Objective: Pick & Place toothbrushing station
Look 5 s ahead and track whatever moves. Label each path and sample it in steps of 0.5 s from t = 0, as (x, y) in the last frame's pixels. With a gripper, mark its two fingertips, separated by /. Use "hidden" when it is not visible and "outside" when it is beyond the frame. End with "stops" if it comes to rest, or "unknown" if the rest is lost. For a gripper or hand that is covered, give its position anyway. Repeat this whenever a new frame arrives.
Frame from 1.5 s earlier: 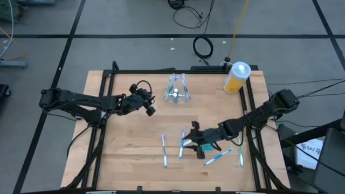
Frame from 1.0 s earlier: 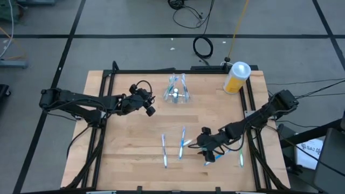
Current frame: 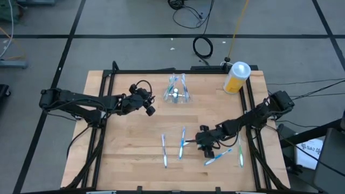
teal toothpaste tube: (203, 146) (193, 130) (183, 115) (181, 113) (180, 110) stops
robot's left gripper: (152, 93)/(155, 96) (152, 92)/(155, 95) (154, 94)/(156, 98) (161, 103)/(162, 107) (174, 112)/(175, 116) (176, 107)/(177, 114) (179, 102)/(178, 113) (187, 105)/(186, 115) (186, 108)/(186, 115) stops
robot's right gripper: (199, 150)/(198, 146) (193, 148)/(193, 145) (176, 115)/(177, 111) (176, 104)/(176, 101) (177, 109)/(177, 105) (177, 108)/(177, 104) (177, 107)/(177, 103) (177, 108)/(177, 104) stops

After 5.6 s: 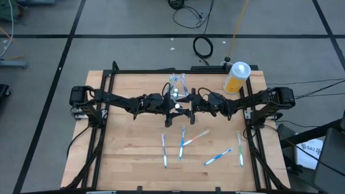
teal toothpaste tube: (177, 108) (177, 108) (177, 107) (178, 105) (179, 97) (178, 95) stops
robot's left gripper: (182, 109)/(182, 115) (181, 108)/(181, 114) (180, 106)/(181, 113) (173, 102)/(175, 111) (160, 90)/(163, 99) (159, 88)/(162, 96) stops
robot's right gripper: (176, 108)/(176, 100) (176, 107)/(176, 102) (176, 106)/(176, 102) (176, 105)/(176, 102) (178, 96)/(178, 92) (176, 94)/(176, 91) (177, 92)/(178, 89) (176, 92)/(177, 89) (176, 93)/(177, 90) (176, 92)/(177, 89) (178, 91)/(179, 88)

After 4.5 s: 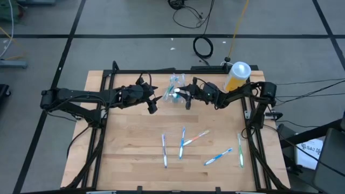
robot's left gripper: (158, 88)/(162, 96) (158, 88)/(162, 96) (158, 88)/(162, 96) (158, 88)/(162, 96) (157, 89)/(161, 97) (157, 91)/(160, 99) (140, 95)/(144, 103) (140, 94)/(144, 102) (143, 101)/(144, 110) (143, 103)/(144, 112) (143, 105)/(144, 115)
robot's right gripper: (176, 92)/(177, 89) (178, 91)/(179, 88) (178, 92)/(180, 88) (177, 92)/(179, 86) (175, 105)/(177, 98) (176, 119)/(178, 112) (186, 121)/(187, 114) (182, 116)/(184, 109) (182, 119)/(183, 112) (193, 134)/(193, 128) (203, 137)/(202, 129)

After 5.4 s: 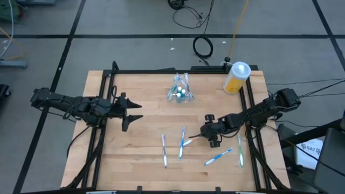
orange and white toothbrush: (196, 138) (190, 133) (177, 129) (172, 124) (172, 120) (172, 117) (171, 115) (170, 115) (170, 111) stops
blue and white toothbrush: (182, 143) (175, 135) (169, 135) stops
robot's left gripper: (142, 107)/(144, 116) (143, 109)/(143, 118) (153, 114)/(155, 123) (163, 118)/(165, 126) (166, 119)/(168, 127) (168, 119)/(169, 127) (167, 118)/(169, 125) (168, 121)/(168, 122) (167, 117)/(168, 118) stops
robot's right gripper: (204, 136)/(203, 131) (198, 131)/(197, 131) (185, 122)/(185, 122) (178, 118)/(178, 118) (178, 117)/(178, 117) (177, 115)/(177, 115) (176, 111)/(176, 111) (177, 112)/(176, 111) (177, 120)/(176, 116) (174, 116)/(175, 111) (179, 115)/(180, 110)

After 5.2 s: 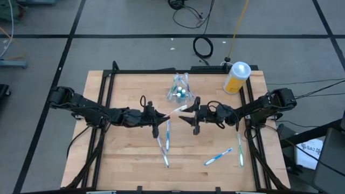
orange and white toothbrush: (173, 113) (174, 115) (174, 115) (174, 115) (174, 116) (175, 113) (190, 98) (199, 93) (198, 88) (189, 85) (181, 85)
robot's left gripper: (170, 117)/(170, 117) (170, 119)/(171, 120) (171, 119)/(171, 120) (171, 119)/(171, 120) (170, 118)/(171, 122) (167, 116)/(168, 122) (165, 115)/(167, 120) (165, 117)/(167, 122) stops
robot's right gripper: (179, 116)/(180, 110) (180, 116)/(180, 108) (178, 117)/(178, 109) (179, 116)/(178, 112) (178, 116)/(178, 115) (179, 111)/(179, 110) (194, 92)/(195, 91) (200, 89)/(200, 88) (201, 82)/(201, 82) (196, 86)/(196, 86) (192, 90)/(193, 89)

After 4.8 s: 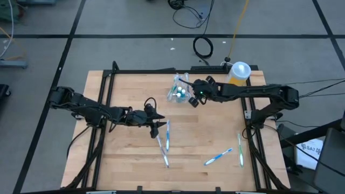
orange and white toothbrush: (181, 85) (181, 86) (183, 90) (184, 93) stops
purple and white toothbrush: (163, 151) (163, 151) (163, 151) (163, 150) (163, 147) (164, 144) (162, 126) (161, 107) (166, 85) (171, 82) (172, 88)
blue and white toothbrush: (168, 136) (168, 136) (168, 136) (169, 136) (171, 136) (172, 136) (175, 138) stops
robot's left gripper: (165, 118)/(166, 123) (160, 125)/(162, 130) (154, 135)/(157, 139) (159, 143)/(163, 145) (162, 137)/(165, 140) (163, 137)/(163, 138) (162, 129)/(162, 129) (162, 102)/(162, 102) (166, 82)/(166, 82) (170, 77)/(170, 77) (171, 85)/(171, 85)
robot's right gripper: (193, 89)/(194, 88) (191, 89)/(194, 85) (188, 95)/(193, 90) (183, 112)/(187, 106) (180, 112)/(183, 106) stops

